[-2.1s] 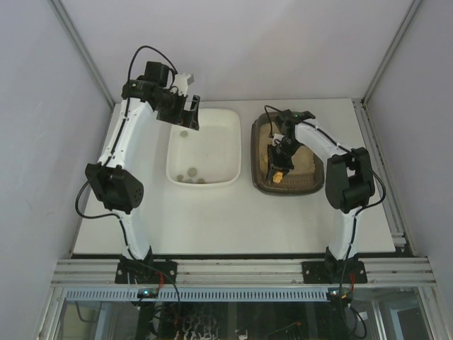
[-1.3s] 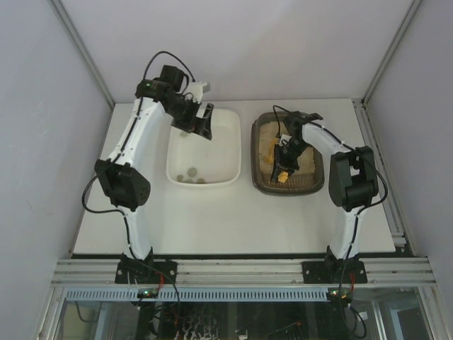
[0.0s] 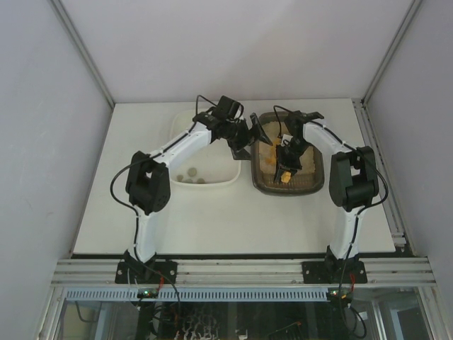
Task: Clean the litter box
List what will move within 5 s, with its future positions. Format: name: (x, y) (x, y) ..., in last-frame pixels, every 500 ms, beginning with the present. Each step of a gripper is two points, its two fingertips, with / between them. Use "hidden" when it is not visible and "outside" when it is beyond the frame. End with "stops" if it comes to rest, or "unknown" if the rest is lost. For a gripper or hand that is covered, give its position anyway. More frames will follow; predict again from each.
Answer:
yellow slotted litter scoop: (278, 156) (276, 155) (273, 156) (271, 157) (273, 158) (279, 157) (286, 154) (285, 154) (284, 139) (277, 142) (287, 137)
grey-green litter clump: hidden hidden hidden hidden (261, 160) (267, 157) (275, 151) (275, 148) (276, 133) (270, 136) (287, 131)
robot's left gripper: (254, 158)/(271, 145) (247, 166)/(265, 154) (245, 162)/(263, 150) (250, 158)/(266, 145) (250, 156)/(265, 142) (249, 155)/(264, 141) (240, 157)/(258, 146) (207, 154)/(230, 156) (163, 175)/(188, 186) (163, 185)/(184, 198) (167, 191)/(187, 204)
robot's right gripper: (277, 182)/(280, 183) (273, 180)/(276, 181) (266, 180)/(269, 180) (262, 182)/(264, 183) (262, 182)/(264, 184) (266, 179)/(267, 182) (275, 173)/(276, 175) (271, 179)/(272, 181) (266, 164)/(267, 164) (261, 161)/(261, 163) (270, 159)/(270, 161)

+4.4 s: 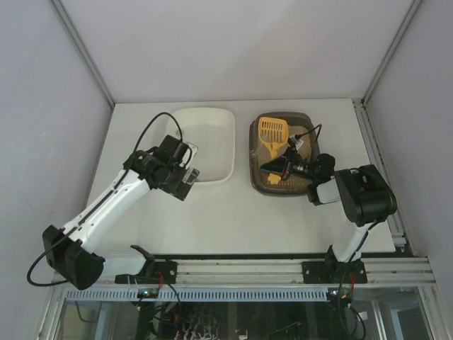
yellow slotted litter scoop: (273, 143) (288, 137) (285, 139) (282, 136) (284, 140) (259, 121) (224, 144) (220, 144) (234, 144) (274, 127) (288, 134)
grey-green litter clump: (265, 138) (285, 131) (293, 132) (288, 123) (279, 135) (256, 117) hidden hidden hidden (204, 166) (204, 166)
robot's left gripper: (159, 181)/(182, 194) (166, 189)/(186, 202) (170, 195)/(188, 208) (171, 196)/(189, 209) (170, 196)/(188, 208) (157, 186)/(176, 189) (152, 183)/(171, 184) (149, 182)/(169, 184) (136, 178)/(160, 179) (137, 170)/(161, 172) (154, 124)/(177, 128)
robot's right gripper: (259, 165)/(259, 167) (271, 157)/(270, 159) (269, 157)/(268, 159) (267, 166)/(268, 167) (269, 165)/(269, 166) (246, 153)/(248, 154) (230, 177)/(233, 175) (243, 171)/(246, 169) (248, 175)/(250, 172) (284, 154)/(287, 154) (283, 167)/(287, 167)

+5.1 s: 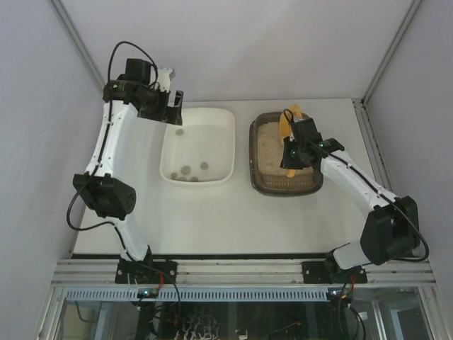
yellow slotted litter scoop: (290, 135) (282, 141) (272, 135) (271, 143) (274, 153) (286, 158) (304, 156) (317, 144) (331, 133) (342, 131) (347, 140)
robot's left gripper: (159, 119)/(182, 123) (179, 111)/(201, 116) (183, 116)/(205, 122) (184, 121)/(205, 126) (184, 128)/(205, 133) (186, 128)/(207, 133) (229, 123)/(247, 128) (236, 124)/(257, 127) (256, 152)/(276, 144) (255, 155)/(276, 148) (249, 164)/(267, 162)
robot's right gripper: (282, 166)/(286, 166) (279, 167)/(282, 167) (266, 163)/(269, 164) (261, 171)/(263, 172) (272, 182)/(275, 183) (282, 185)/(285, 186) (300, 182)/(303, 183) (299, 163)/(302, 164) (310, 149)/(313, 151) (314, 157)/(317, 159) (317, 164)/(319, 166)

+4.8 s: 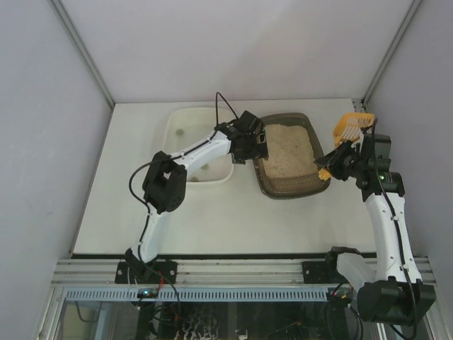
yellow slotted litter scoop: (347, 139) (347, 142) (347, 145) (341, 145) (327, 166) (306, 191) (284, 176) (282, 189) (280, 192) (269, 189) (279, 186)
brown litter box with sand: (290, 156) (288, 156) (278, 167) (283, 183) (285, 191) stops
robot's left gripper: (246, 163)/(267, 159) (254, 165)/(263, 165) (246, 160)/(248, 161) (254, 163)/(255, 164) (263, 140)/(274, 161) (232, 136)/(249, 152) (237, 158)/(254, 168) (237, 173)/(254, 180) (236, 177)/(253, 184) stops
robot's right gripper: (317, 162)/(319, 164) (317, 162)/(318, 165) (316, 163)/(317, 165) (310, 167)/(311, 169) (301, 189)/(302, 191) (286, 221)/(289, 223) (272, 199)/(275, 202) (275, 213)/(278, 214) (275, 217)/(279, 218) (259, 207)/(262, 209) (266, 212)/(268, 214)

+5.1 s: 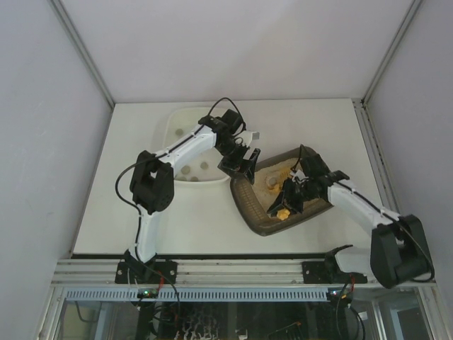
yellow slotted litter scoop: (281, 186) (289, 190) (299, 191) (295, 184) (298, 183) (302, 183) (304, 190) (309, 183) (286, 190) (290, 180) (300, 175)
grey-green litter clump: (272, 182) (282, 183) (294, 179) (290, 172) (297, 175) (304, 178) (306, 186) (303, 181) (278, 185) (288, 173) (309, 169)
robot's left gripper: (236, 179)/(254, 184) (234, 180)/(251, 187) (220, 178)/(236, 189) (200, 180)/(217, 190) (196, 178)/(214, 186) stops
robot's right gripper: (268, 213)/(270, 215) (273, 218)/(275, 220) (276, 219)/(278, 220) (271, 213)/(272, 213) (271, 205)/(271, 205) (274, 215)/(276, 216) (284, 221)/(287, 222) (293, 218)/(296, 218) (264, 219)/(265, 220) (273, 205)/(271, 205) (266, 203)/(266, 204)

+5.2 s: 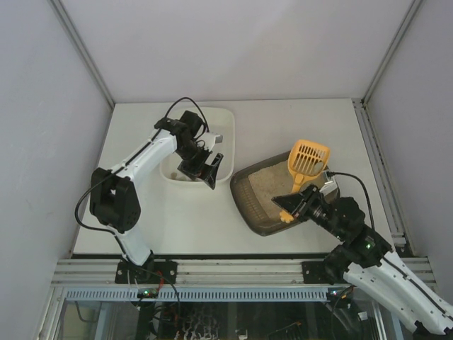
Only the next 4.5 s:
yellow slotted litter scoop: (304, 173) (294, 175) (299, 174) (298, 175) (292, 177) (298, 176) (291, 175) (285, 171) (280, 165) (277, 160)
grey-green litter clump: (318, 167) (299, 171) (307, 174) (306, 174) (301, 177) (306, 177) (300, 175) (293, 169) (286, 162) (281, 157)
robot's left gripper: (196, 180)/(214, 187) (196, 180)/(213, 187) (195, 180)/(213, 187) (196, 180)/(213, 187) (195, 181)/(213, 189) (195, 181)/(213, 189) (195, 181)/(213, 189) (195, 181)/(213, 188) (188, 171)/(207, 180) (149, 137)/(172, 141)
robot's right gripper: (272, 199)/(274, 200) (264, 205)/(264, 206) (274, 195)/(272, 195) (265, 203)/(264, 204) (264, 207)/(263, 207) (268, 207)/(267, 207) (261, 205)/(260, 205) (259, 205)/(259, 206) (262, 197)/(264, 196) (248, 182)/(251, 182)

